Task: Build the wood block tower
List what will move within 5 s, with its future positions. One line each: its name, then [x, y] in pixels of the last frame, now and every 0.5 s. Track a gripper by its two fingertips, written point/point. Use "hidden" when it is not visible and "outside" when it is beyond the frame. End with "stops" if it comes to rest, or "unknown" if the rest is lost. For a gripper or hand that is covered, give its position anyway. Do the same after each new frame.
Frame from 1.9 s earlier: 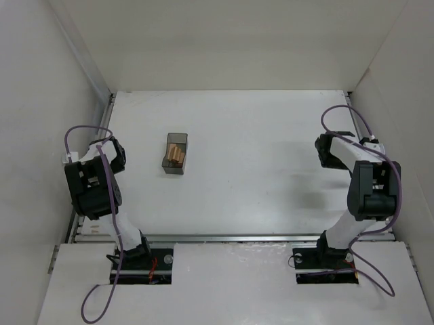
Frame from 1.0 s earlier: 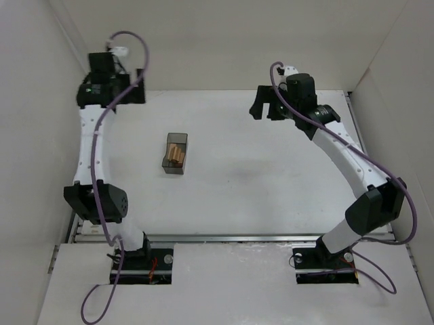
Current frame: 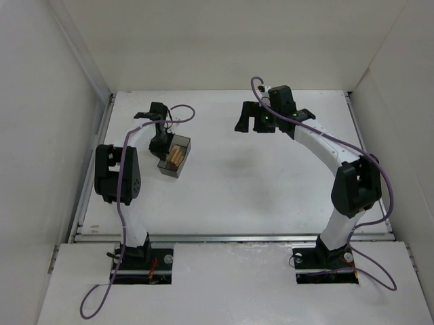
smoky transparent plastic bin: [174, 156] [181, 148] [189, 146] [189, 149] [189, 149] [189, 148] [189, 148] [189, 149] [188, 149] [185, 147] [190, 148]
light wooden plank: [173, 154] hidden hidden [191, 147] [192, 147] hidden hidden hidden [191, 146] [188, 145] [190, 149]
light wooden plank: [176, 156] hidden hidden [194, 147] [195, 147] hidden hidden hidden [194, 146] [191, 144] hidden
thick brown wooden block: [179, 160] hidden hidden [186, 152] [186, 152] hidden hidden hidden [186, 152] [182, 150] [187, 153]
robot's left gripper: [163, 159]/[165, 159] [167, 139]/[168, 140] [179, 144]/[189, 156] [181, 133]/[201, 146] [175, 134]/[191, 142] [180, 139]/[187, 143] [187, 142]/[188, 143] [187, 128]/[201, 138] [173, 133]/[194, 139] [176, 142]/[187, 145] [182, 141]/[191, 145]
robot's right gripper: [235, 129]/[253, 129] [238, 128]/[256, 129] [244, 129]/[264, 128] [239, 121]/[259, 120] [243, 129]/[263, 127] [243, 124]/[263, 122] [252, 124]/[274, 123] [262, 136]/[284, 138] [258, 137]/[279, 138] [256, 133]/[277, 134] [256, 132]/[277, 134]

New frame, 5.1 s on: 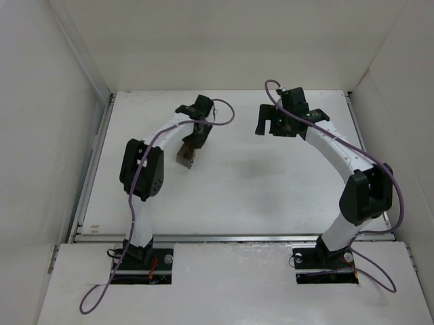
smoky transparent plastic bin: [191, 148] [201, 144] [185, 134] [182, 146] [175, 149] [170, 150] stops
light wooden plank: [190, 150] [211, 161] [220, 167] [220, 167] [220, 167] [223, 167] [223, 147] [219, 158] [220, 157] [220, 157] [214, 162]
thick brown wooden block: [188, 153] [226, 164] [244, 169] stops
robot's left gripper: [187, 142]/[196, 147] [200, 140]/[208, 147] [176, 135]/[184, 135] [174, 154]/[178, 150] [157, 156]/[169, 150] [152, 142]/[166, 140] [163, 120]/[173, 129] [204, 136]/[202, 153] [217, 147]/[216, 157] [216, 149]/[214, 158] [212, 153]/[212, 161]
robot's right gripper: [256, 132]/[278, 133] [262, 131]/[284, 134] [252, 140]/[273, 142] [234, 146]/[255, 145] [213, 162]/[232, 158] [220, 168]/[226, 166] [221, 156]/[227, 151] [217, 164]/[219, 157] [215, 162]/[217, 154] [215, 162]/[218, 154] [220, 162]/[232, 143]

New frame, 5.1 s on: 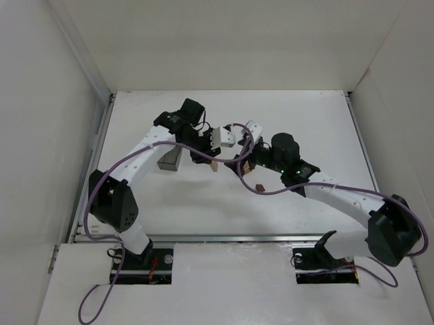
light wooden plank: [248, 160] [248, 160] [248, 160] [248, 160] [248, 160] [248, 160] [247, 160] [247, 160] [247, 154] [241, 136] [236, 128]
robot's left gripper: [211, 155]/[211, 162] [214, 161]/[215, 168] [215, 161]/[216, 168] [215, 152]/[218, 171] [196, 111]/[212, 131] [166, 98]/[192, 109] [164, 104]/[190, 114] [165, 104]/[191, 114] [175, 102]/[197, 113] [202, 113]/[211, 133] [220, 126]/[221, 147]
robot's right gripper: [224, 162]/[237, 143] [250, 156]/[270, 144] [254, 160]/[275, 148] [250, 169]/[267, 154] [254, 155]/[275, 151] [249, 128]/[265, 141] [250, 153]/[262, 164] [251, 156]/[256, 161] [248, 148]/[253, 151] [236, 124]/[240, 121] [234, 125]/[236, 119]

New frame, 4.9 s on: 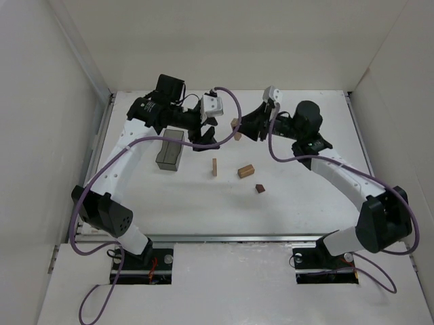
light wooden plank: [236, 129] [237, 126] [235, 127] [232, 128] [231, 129] [230, 126] [229, 125] [231, 126] [232, 129] [230, 154] [225, 162]
robot's left gripper: [218, 125]/[220, 146] [228, 118]/[229, 136] [231, 124]/[231, 139] [235, 126]/[233, 144] [236, 130]/[236, 136] [232, 125]/[233, 131] [231, 127]/[232, 134] [233, 129]/[234, 135] [225, 117]/[231, 143] [179, 123]/[197, 146] [180, 121]/[199, 141]
robot's right gripper: [233, 127]/[235, 121] [236, 124]/[237, 117] [235, 124]/[236, 117] [231, 126]/[232, 119] [231, 127]/[231, 120] [228, 124]/[232, 106] [229, 128]/[232, 116] [229, 127]/[230, 120] [232, 129]/[233, 123] [228, 153]/[229, 148] [223, 161]/[224, 156]

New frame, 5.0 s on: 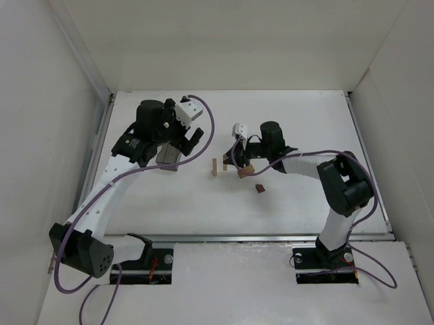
light wooden plank: [225, 162] [225, 163] [226, 166] [226, 167] [222, 169] [222, 168] [222, 168] [223, 168] [225, 167] [226, 167] [227, 151]
robot's right gripper: [223, 161]/[224, 156] [223, 163]/[224, 158] [224, 167]/[224, 161] [224, 168]/[224, 162] [220, 169]/[220, 164] [220, 168]/[220, 163] [221, 170]/[221, 162] [221, 169]/[221, 164] [223, 168]/[224, 163] [225, 168]/[225, 163] [228, 151]/[228, 145]

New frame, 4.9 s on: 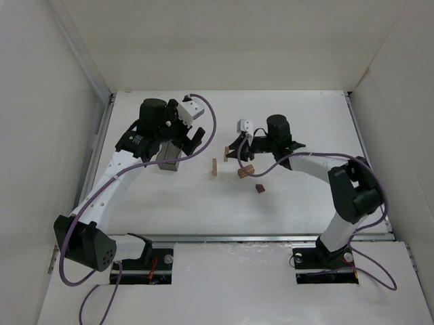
light wooden plank: [227, 154] [230, 131] [230, 134] [229, 135] [229, 134] [228, 135] [209, 145] [211, 155] [210, 161] [212, 162] [213, 160]
robot's left gripper: [183, 122]/[202, 142] [213, 115]/[222, 141] [225, 124]/[229, 146] [226, 128]/[229, 145] [228, 130]/[230, 144] [228, 135]/[229, 142] [211, 142]/[212, 148] [214, 153]/[214, 159] [212, 158]/[213, 164] stops
robot's right gripper: [226, 155]/[226, 149] [231, 132]/[232, 125] [231, 136]/[231, 130] [230, 137]/[230, 131] [230, 137]/[230, 131] [229, 140]/[229, 129] [246, 139]/[249, 115] [256, 150]/[264, 128] [262, 156]/[272, 134] stops

